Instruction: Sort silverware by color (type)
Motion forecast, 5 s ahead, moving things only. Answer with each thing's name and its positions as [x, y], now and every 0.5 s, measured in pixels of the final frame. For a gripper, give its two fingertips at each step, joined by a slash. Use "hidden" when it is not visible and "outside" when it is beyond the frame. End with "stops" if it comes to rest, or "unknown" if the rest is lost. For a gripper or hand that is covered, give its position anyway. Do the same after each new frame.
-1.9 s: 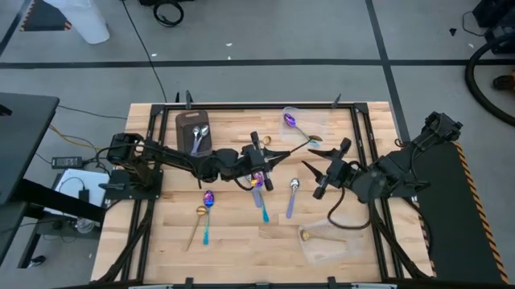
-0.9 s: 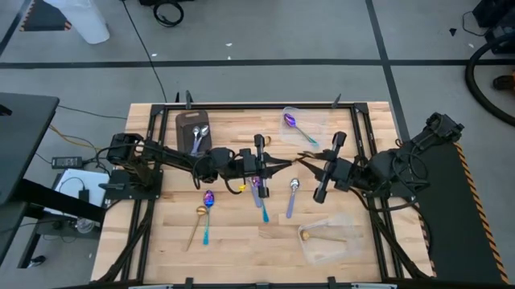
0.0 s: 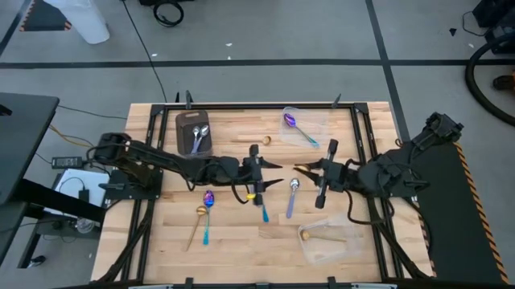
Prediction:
gold spoon: [300, 169] [299, 175] [303, 197] [307, 213] [311, 221] [316, 229] [320, 234] [323, 235] stops
robot's left gripper: [282, 168]/[283, 179] [277, 170]/[278, 182] [273, 165]/[274, 176] [273, 165]/[274, 176] [273, 165]/[274, 176] [269, 167]/[270, 177] [263, 167]/[264, 178] [251, 169]/[254, 178] [231, 190]/[235, 199] [214, 209]/[220, 216] [193, 220]/[200, 225]
robot's right gripper: [295, 167]/[295, 165] [292, 177]/[292, 175] [292, 201]/[292, 200] [303, 216]/[303, 214] [316, 225]/[316, 224] [323, 234]/[323, 233] [326, 237]/[326, 235] [321, 226]/[321, 219] [305, 182]/[306, 176] [305, 144]/[308, 137] [304, 142]/[307, 135]

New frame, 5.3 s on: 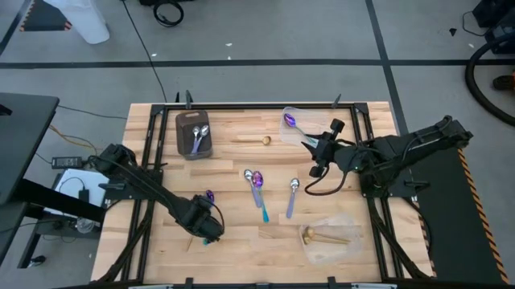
gold spoon: [196, 224] [196, 224] [198, 226] hidden [221, 194] [255, 176] [278, 166] [285, 163] [287, 164] [291, 166] [296, 170]
iridescent spoon with teal handle: [208, 214] [208, 214] [218, 219] [233, 226] stops
robot's left gripper: [193, 222]/[200, 226] [193, 226]/[199, 231] [195, 229]/[196, 230] [195, 217]/[195, 217] [221, 189]/[222, 190] [259, 176]/[260, 177] [286, 161]/[286, 162] [290, 159]/[290, 161] [291, 162]/[291, 164] [291, 166]/[291, 167] [285, 169]/[285, 178]
robot's right gripper: [302, 142]/[305, 135] [300, 143]/[303, 137] [300, 144]/[302, 137] [297, 151]/[299, 144] [291, 159]/[292, 151] [288, 167]/[288, 159] [288, 173]/[288, 160] [288, 177]/[288, 162] [286, 175]/[285, 161] [285, 167]/[285, 165] [294, 177]/[294, 175]

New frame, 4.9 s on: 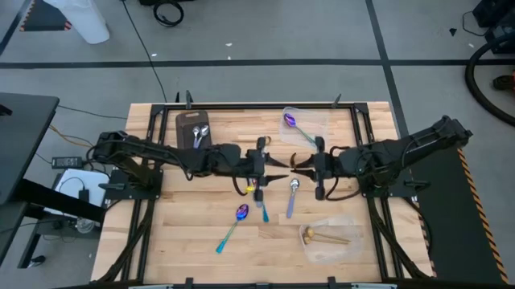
gold spoon: [294, 165] [304, 190] [320, 219] [324, 230] stops
robot's left gripper: [289, 166]/[289, 174] [275, 177]/[275, 185] [272, 186]/[270, 194] [258, 200]/[257, 208] [239, 214]/[240, 222] [232, 216]/[236, 221] [233, 220]/[237, 225] [248, 209]/[251, 214] [255, 182]/[258, 186] [256, 165]/[257, 171] [254, 154]/[257, 159]
robot's right gripper: [291, 170]/[291, 169] [309, 200]/[309, 198] [334, 227]/[334, 225] [342, 238]/[342, 236] [339, 236]/[339, 234] [335, 227]/[334, 220] [330, 223]/[329, 216] [319, 205]/[318, 198] [317, 180]/[318, 173] [301, 170]/[301, 162] [289, 173]/[289, 166]

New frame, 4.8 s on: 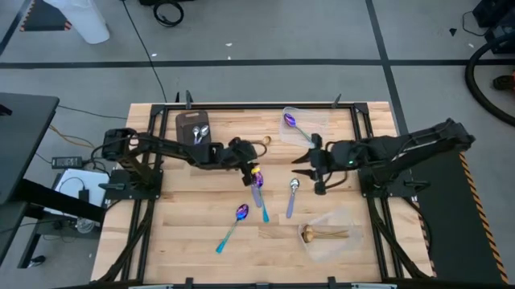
robot's left gripper: [256, 157]/[259, 163] [253, 147]/[256, 152] [248, 135]/[250, 140] [247, 139]/[248, 144] [235, 146]/[237, 151] [235, 146]/[236, 152] [240, 141]/[240, 146] [242, 142]/[242, 147] [239, 147]/[239, 149] [239, 147]/[239, 147] [244, 142]/[244, 143]
robot's right gripper: [292, 172]/[292, 164] [294, 166]/[294, 159] [296, 165]/[296, 158] [296, 166]/[296, 159] [285, 154]/[286, 147] [278, 167]/[279, 161] [275, 177]/[277, 171] stops

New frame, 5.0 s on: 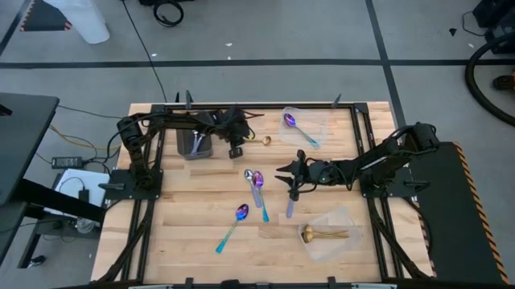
gold spoon: [254, 140] [254, 140] [252, 140] [261, 136] [270, 133] [283, 126] [289, 121] [291, 121] [292, 123] [294, 130] [299, 153]
robot's left gripper: [244, 142]/[244, 143] [247, 137]/[247, 143] [241, 143]/[241, 144] [241, 144]/[241, 145] [253, 142]/[253, 143] [281, 129]/[281, 130] [285, 123]/[285, 124] [285, 124]/[285, 125] [287, 127]/[287, 128] [285, 124]/[284, 132] [275, 112]/[274, 121]
robot's right gripper: [275, 176]/[277, 170] [275, 176]/[276, 170] [275, 176]/[276, 170] [276, 176]/[277, 171] [278, 171]/[280, 166] [285, 156]/[289, 150] [294, 132]/[302, 122] [287, 124]/[295, 113] [288, 121]/[291, 116] [290, 124]/[291, 123] [293, 149]/[293, 148]

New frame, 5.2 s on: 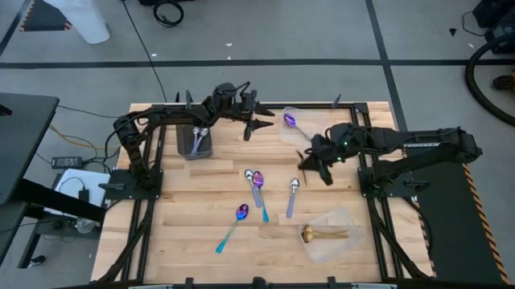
gold spoon: [303, 165] [314, 188] [322, 208] [321, 221] [321, 228] [321, 230] stops
robot's left gripper: [274, 115]/[273, 124] [273, 115]/[272, 123] [271, 124]/[271, 130] [276, 152]/[275, 158] [277, 164]/[274, 172] [252, 180]/[250, 188] [238, 193]/[239, 201] [233, 212]/[237, 219] [234, 218]/[239, 225] [233, 219]/[238, 226] [228, 221]/[230, 224]
robot's right gripper: [298, 168]/[298, 167] [315, 207]/[315, 206] [326, 215]/[326, 214] [339, 224]/[339, 222] [340, 229]/[340, 228] [332, 234]/[332, 233] [329, 232]/[328, 230] [332, 228]/[331, 222] [329, 214]/[328, 208] [325, 209]/[324, 204] [325, 210]/[324, 204]

